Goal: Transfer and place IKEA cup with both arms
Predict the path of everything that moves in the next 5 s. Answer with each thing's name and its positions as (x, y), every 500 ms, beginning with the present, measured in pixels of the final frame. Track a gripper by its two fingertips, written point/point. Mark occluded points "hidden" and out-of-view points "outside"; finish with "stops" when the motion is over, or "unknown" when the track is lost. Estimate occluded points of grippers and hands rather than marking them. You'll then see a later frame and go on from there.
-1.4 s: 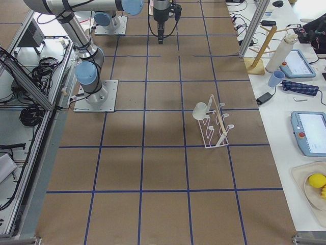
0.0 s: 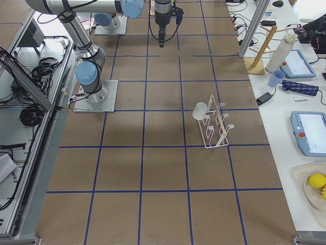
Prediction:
white plastic cup: (200, 111) (200, 111) (200, 111) (200, 111) (200, 111) (200, 111) (200, 111) (200, 111) (200, 110) (201, 110) (196, 98)
robot's right gripper: (162, 36)/(161, 46) (166, 43)/(165, 55) (176, 60)/(178, 72) (186, 81)/(191, 93) (194, 94)/(200, 106) (199, 100)/(205, 111) (199, 102)/(205, 113) (200, 103)/(205, 114) (201, 104)/(205, 113) (202, 104)/(206, 112) (201, 98)/(205, 106)

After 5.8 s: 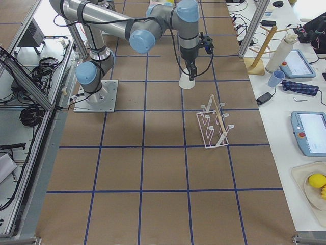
white plastic cup: (187, 80) (181, 56) (176, 36) (172, 24) (169, 11) (167, 2) stops
robot's left gripper: outside outside outside (162, 6)/(166, 1) (163, 13)/(169, 3) (162, 13)/(168, 3) (164, 10)/outside stops
robot's right gripper: (190, 72)/(193, 80) (186, 45)/(186, 53) (175, 25)/(174, 33) (173, 4)/(170, 14) outside/(167, 10) outside/(167, 7) (174, 1)/(168, 10) stops

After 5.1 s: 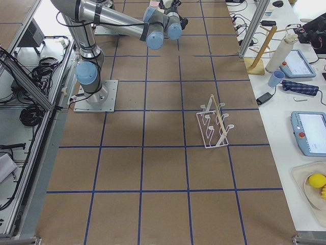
robot's left gripper: (165, 10)/outside (167, 7)/(167, 4) (167, 5)/(167, 5) (167, 4)/(167, 4) (163, 8)/(163, 8) (157, 15)/(157, 15) (156, 6)/(156, 6) outside outside outside outside
robot's right gripper: (174, 1)/(167, 9) (174, 1)/(167, 9) (174, 1)/(167, 8) (178, 0)/(168, 12) (188, 13)/(177, 24) (182, 27)/(172, 39) (171, 34)/(163, 46) (166, 37)/(162, 47) stops

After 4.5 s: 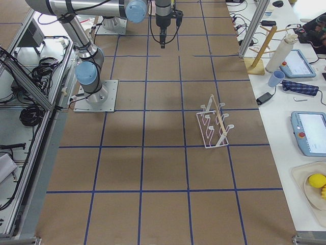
robot's left gripper: outside outside outside outside outside outside outside/(156, 1) outside outside outside outside

